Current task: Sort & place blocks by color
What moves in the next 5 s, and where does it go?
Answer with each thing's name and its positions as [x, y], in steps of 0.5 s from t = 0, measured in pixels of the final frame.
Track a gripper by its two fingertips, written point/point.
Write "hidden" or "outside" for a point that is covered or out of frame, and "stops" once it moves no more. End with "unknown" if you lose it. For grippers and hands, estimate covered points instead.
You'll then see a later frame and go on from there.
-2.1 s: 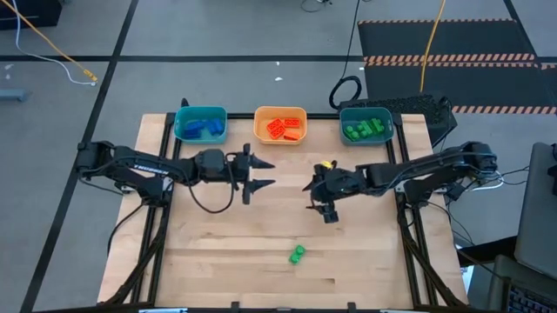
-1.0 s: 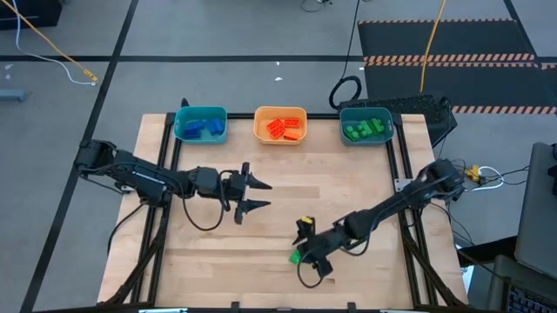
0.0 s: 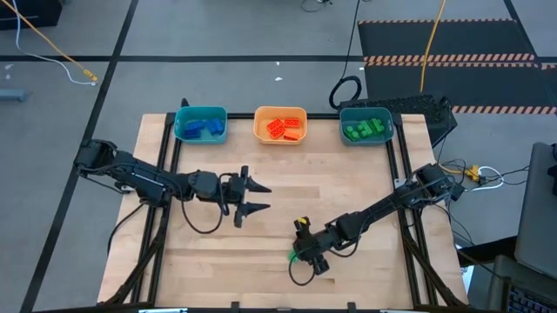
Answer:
green block: [294, 254] [297, 246] [304, 229] [325, 171] [346, 114] hidden hidden hidden hidden hidden [352, 124]
robot's left gripper: [272, 192]/[270, 206] [272, 192]/[270, 206] [272, 192]/[270, 206] [272, 192]/[270, 206] [272, 192]/[270, 206] [271, 191]/[271, 205] [271, 188]/[271, 203] [271, 189]/[271, 203] [271, 188]/[271, 202] [271, 171]/[273, 184] [272, 159]/[274, 172]
robot's right gripper: [297, 258]/[293, 245] [298, 254]/[295, 247] [305, 234]/[303, 227] [327, 172]/[328, 166] [347, 123]/[351, 118] [354, 118]/[358, 114] [352, 118]/[357, 113] [353, 119]/[361, 110] [335, 129]/[341, 120] [318, 154]/[321, 145] [308, 167]/[311, 157]

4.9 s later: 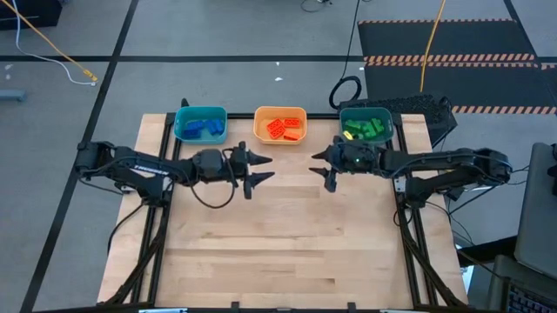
robot's left gripper: [272, 161]/[275, 173] [272, 157]/[274, 169] [274, 161]/[274, 174] [270, 167]/[272, 178] [269, 172]/[270, 176] [265, 174]/[265, 178] [239, 174]/[239, 178] [234, 186]/[234, 186] [230, 185]/[230, 186] [224, 184]/[224, 184] [222, 180]/[222, 180]
robot's right gripper: [309, 167]/[312, 157] [307, 170]/[308, 160] [306, 176]/[306, 165] [311, 179]/[311, 168] [325, 175]/[326, 165] [332, 180]/[332, 170] [341, 180]/[341, 171] [340, 182]/[340, 182] [340, 183]/[340, 183] [344, 188]/[344, 188] [346, 184]/[346, 184]

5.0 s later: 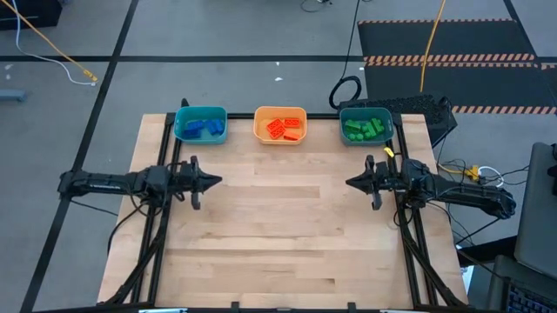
robot's right gripper: [346, 184]/[346, 184] [345, 188]/[345, 188] [345, 188]/[345, 188] [347, 191]/[347, 191] [348, 195]/[348, 195] stops

